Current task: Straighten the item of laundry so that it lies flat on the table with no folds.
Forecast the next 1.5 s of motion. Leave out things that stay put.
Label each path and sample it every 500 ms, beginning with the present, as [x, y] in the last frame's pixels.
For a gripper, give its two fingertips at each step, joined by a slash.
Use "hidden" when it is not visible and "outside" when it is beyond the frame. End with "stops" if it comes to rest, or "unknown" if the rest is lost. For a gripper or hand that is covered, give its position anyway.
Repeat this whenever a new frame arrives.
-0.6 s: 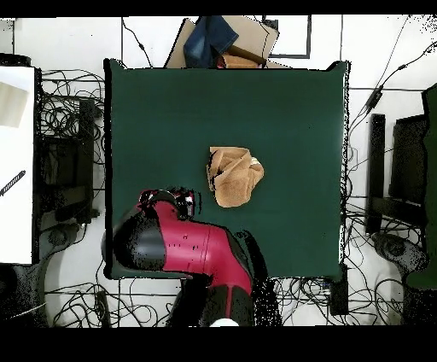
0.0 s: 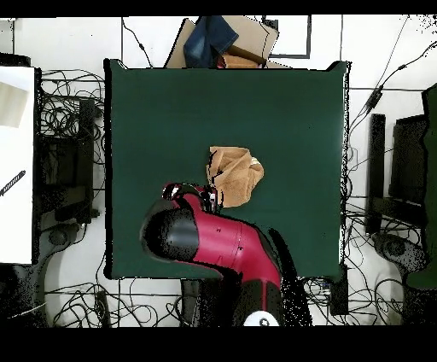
gripper: [193, 182]/[208, 184] [198, 180]/[213, 182] [211, 171]/[224, 174] [224, 170]/[237, 174]

